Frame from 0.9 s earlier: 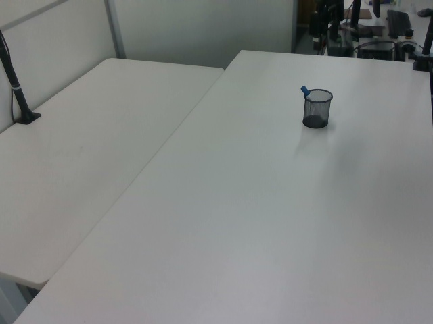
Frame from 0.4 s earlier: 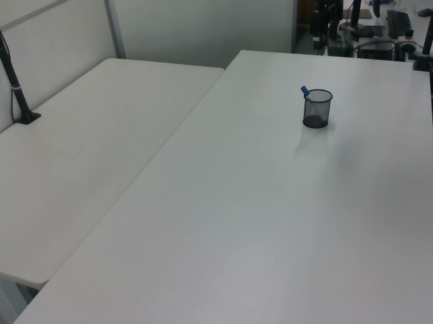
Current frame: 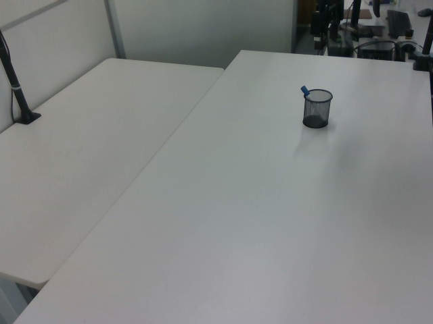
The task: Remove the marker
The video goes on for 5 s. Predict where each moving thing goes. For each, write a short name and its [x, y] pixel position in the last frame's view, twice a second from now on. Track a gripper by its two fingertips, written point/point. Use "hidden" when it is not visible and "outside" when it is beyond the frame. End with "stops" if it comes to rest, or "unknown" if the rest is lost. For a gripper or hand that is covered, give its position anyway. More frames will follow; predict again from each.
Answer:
white marker with blue cap: [313, 105] [313, 105] [313, 105] [313, 105] [313, 105] [313, 104] [314, 98] [318, 76] [329, 62] [328, 97] [324, 133]
gripper: [332, 39]/[318, 49] [328, 41]/[317, 51] [314, 63]/[304, 73] [318, 72]/[310, 81] [309, 82]/[302, 90] [306, 86]/[303, 90] [304, 83]/[303, 85] [308, 58]/[307, 60] [321, 39]/[319, 41] [311, 83]/[310, 85] [307, 120]/[307, 122]

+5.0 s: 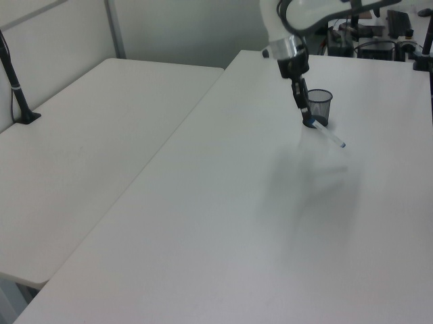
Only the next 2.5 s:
white marker with blue cap: [325, 132] [314, 153] [309, 158] stops
gripper: [307, 115]/[307, 117] [294, 143]/[294, 146] [289, 136]/[285, 147] [295, 74]/[283, 88] [311, 49]/[297, 61] [314, 51]/[298, 63]

